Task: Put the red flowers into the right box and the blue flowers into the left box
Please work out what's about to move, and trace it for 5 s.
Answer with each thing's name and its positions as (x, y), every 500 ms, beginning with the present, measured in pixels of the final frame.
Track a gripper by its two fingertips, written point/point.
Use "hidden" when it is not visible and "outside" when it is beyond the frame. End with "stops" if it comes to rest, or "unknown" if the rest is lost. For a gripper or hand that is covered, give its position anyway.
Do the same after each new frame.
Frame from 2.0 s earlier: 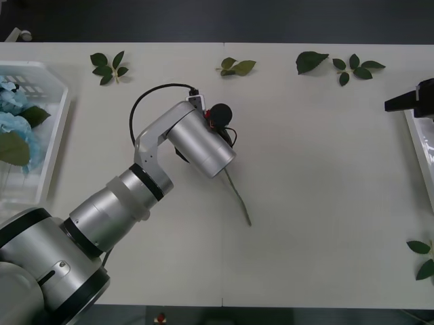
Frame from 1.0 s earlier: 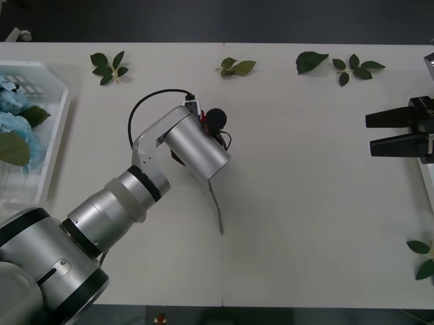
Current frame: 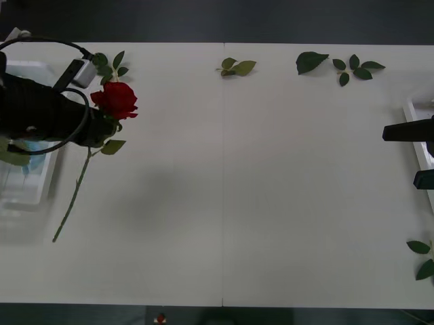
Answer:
red rose with stem: (98, 154) (117, 139) (182, 124) (221, 110) (260, 96) (283, 88) (283, 88) (283, 87) (282, 86) (295, 75) (354, 67)
robot's left gripper: (109, 128)/(109, 128) (127, 116)/(127, 116) (192, 99)/(192, 99) (247, 69)/(247, 69) (277, 50)/(276, 50) (291, 51)/(291, 51) (291, 51)/(291, 51) (291, 50)/(291, 50) (296, 52)/(282, 51) (238, 96)/(229, 86) (151, 139)/(147, 121)
robot's right gripper: (417, 175)/(387, 134) (422, 175)/(389, 134) (394, 173)/(364, 135) (349, 176)/(336, 142) (309, 175)/(304, 147) (279, 161)/(281, 137) (269, 159)/(272, 136) (270, 150)/(271, 144) (270, 147)/(270, 146) (273, 141)/(273, 141) (345, 119)/(345, 119)

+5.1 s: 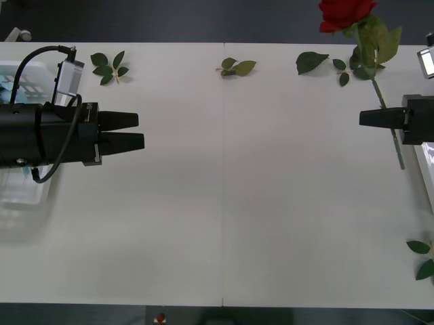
red rose with stem: (368, 66) (430, 45) hidden hidden hidden hidden hidden hidden hidden hidden hidden
robot's left gripper: (142, 140)/(138, 121) (121, 120)/(115, 103) (119, 127)/(116, 108) (123, 143)/(123, 123) (123, 145)/(124, 125) (129, 149)/(129, 128) stops
robot's right gripper: (361, 117)/(361, 116) outside outside outside outside outside outside (426, 115)/outside (367, 144)/(367, 116) (339, 174)/(328, 131) (312, 171)/(302, 127)

